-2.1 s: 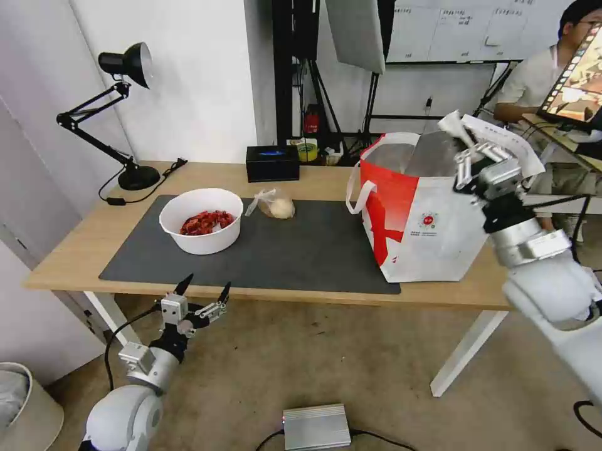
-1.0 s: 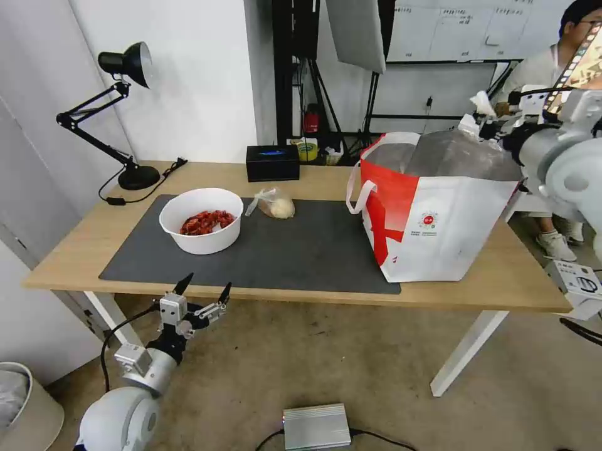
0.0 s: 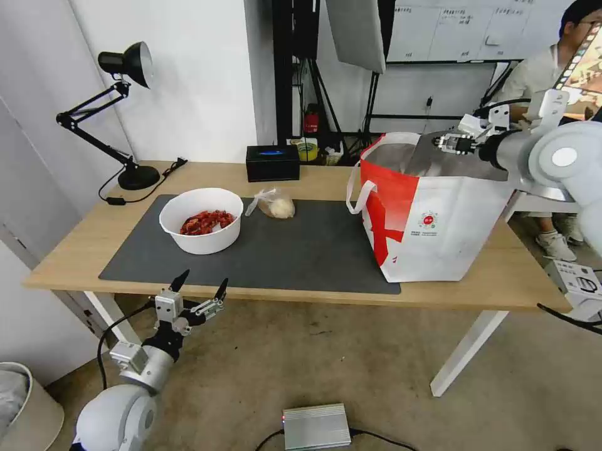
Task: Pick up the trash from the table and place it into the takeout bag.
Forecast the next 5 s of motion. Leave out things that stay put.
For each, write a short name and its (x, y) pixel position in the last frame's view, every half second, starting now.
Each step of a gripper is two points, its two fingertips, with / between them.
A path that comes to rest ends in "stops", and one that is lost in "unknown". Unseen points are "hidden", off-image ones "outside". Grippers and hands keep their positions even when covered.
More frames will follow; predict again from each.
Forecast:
robot's left gripper: (187, 272)/(227, 280) (187, 272)/(228, 280) (186, 272)/(227, 280) (180, 270)/(221, 275) (175, 270)/(217, 273) (175, 271)/(217, 274) (178, 273)/(219, 275) (180, 274)/(221, 276) (179, 276)/(220, 278) (171, 275)/(212, 276) (164, 275)/(206, 276)
robot's right gripper: (464, 144)/(435, 140) (475, 121)/(433, 120) (464, 120)/(413, 137) (480, 171)/(426, 182) (468, 233)/(418, 234) (430, 276)/(383, 274) (419, 291)/(374, 290) (420, 290)/(375, 289) (415, 286)/(371, 286) (371, 253)/(332, 257) (334, 216)/(299, 222)

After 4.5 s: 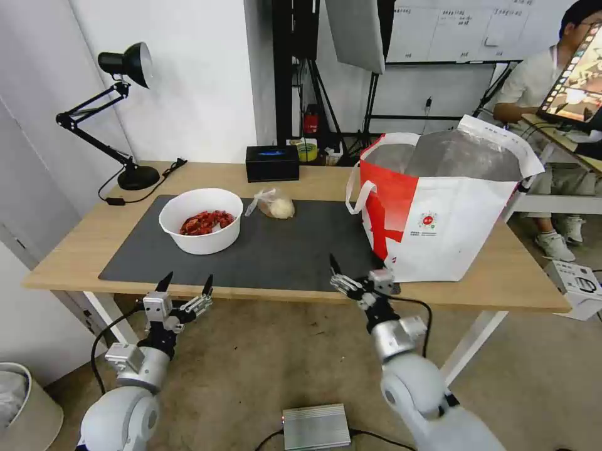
clear plastic bag with bun: (276, 204) (276, 204) (276, 204) (276, 204) (276, 204) (276, 204) (276, 204) (276, 204) (277, 205) (278, 185) (297, 170)
robot's left gripper: (171, 275)/(212, 276) (164, 275)/(206, 276) (171, 274)/(212, 276) (170, 277)/(211, 279) (175, 280)/(216, 282) (179, 283)/(220, 286) (183, 285)/(223, 288) (184, 287)/(224, 289) (185, 288)/(224, 291) (180, 285)/(220, 287) (179, 283)/(219, 287)
robot's right gripper: (371, 253)/(332, 257) (334, 216)/(299, 222) (320, 180)/(287, 187) (295, 175)/(263, 181) (295, 184)/(264, 188) (299, 196)/(270, 200) (301, 200)/(272, 205) (296, 205)/(277, 209) (287, 209)/(285, 209) (285, 184)/(284, 185) (294, 171)/(293, 172)

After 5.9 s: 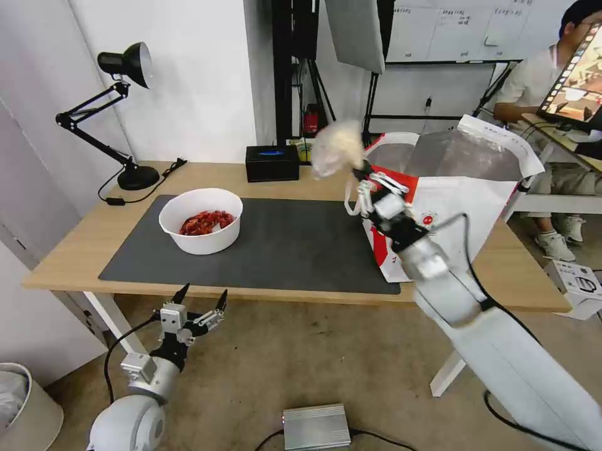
clear plastic bag with bun: (338, 148) (419, 131) (482, 93) (485, 98) (469, 119) (453, 135) (442, 162) (441, 169) (442, 169) (442, 172) hidden
robot's right gripper: (351, 154)/(350, 155) (429, 144)/(427, 145) (510, 91)/(508, 91) (501, 110)/(499, 110) (475, 133)/(474, 133) (463, 143)/(461, 143) (468, 156)/(445, 151) (479, 160)/(439, 152) (476, 152)/(437, 143) (471, 155)/(431, 149) (463, 152)/(425, 144)

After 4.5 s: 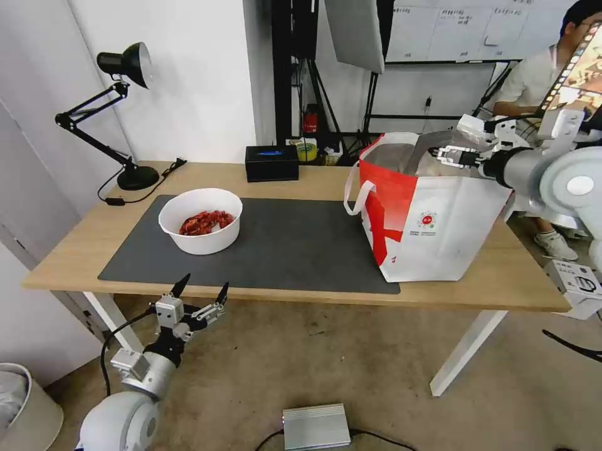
robot's left gripper: (188, 276)/(228, 284) (189, 277)/(229, 285) (191, 277)/(231, 284) (181, 275)/(221, 281) (178, 273)/(219, 278) (177, 268)/(217, 273) (182, 268)/(223, 273) stops
robot's right gripper: (471, 155)/(431, 149) (463, 152)/(425, 144) (474, 125)/(432, 119) (462, 137)/(408, 147) (450, 201)/(398, 208) (426, 257)/(378, 257) (408, 282)/(363, 281) (406, 280)/(360, 280) stops

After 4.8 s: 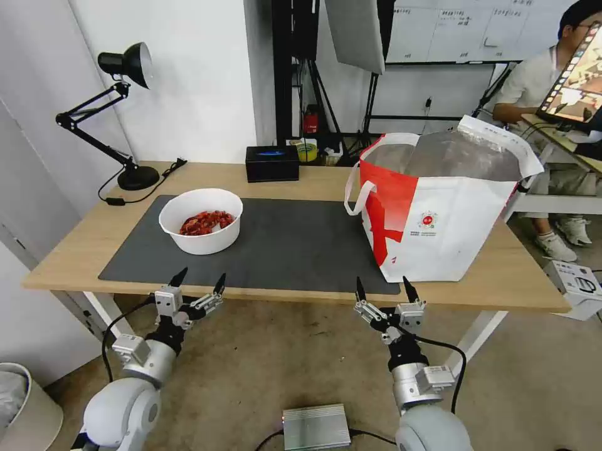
white bowl of crayfish shells: (201, 221) (201, 221) (201, 221) (201, 221) (201, 221) (201, 221) (201, 221) (203, 221) (206, 227) (207, 230) (212, 234)
robot's left gripper: (185, 270)/(225, 275) (178, 246)/(217, 251) (174, 190)/(211, 200) (165, 179)/(199, 186) (164, 186)/(195, 192) (161, 198)/(193, 204) (163, 205)/(193, 211) (175, 208)/(196, 213) (184, 214)/(190, 215) stops

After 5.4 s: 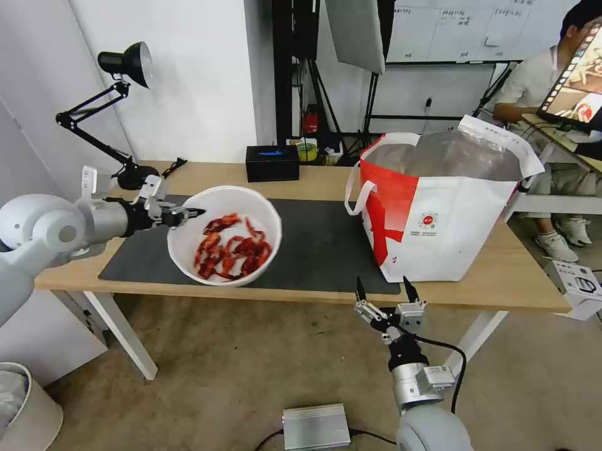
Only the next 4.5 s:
white bowl of crayfish shells: (225, 236) (273, 235) (338, 224) (404, 213) (469, 202) (500, 173) (533, 141) (488, 121) (451, 126) (434, 141)
robot's left gripper: (204, 210)/(204, 210) (252, 200)/(253, 200) (317, 196)/(317, 196) (378, 176)/(378, 176) (420, 166)/(420, 166) (447, 145)/(447, 145) (471, 123)/(471, 123) (440, 106)/(440, 106) (393, 121)/(393, 121) (381, 137)/(382, 137)

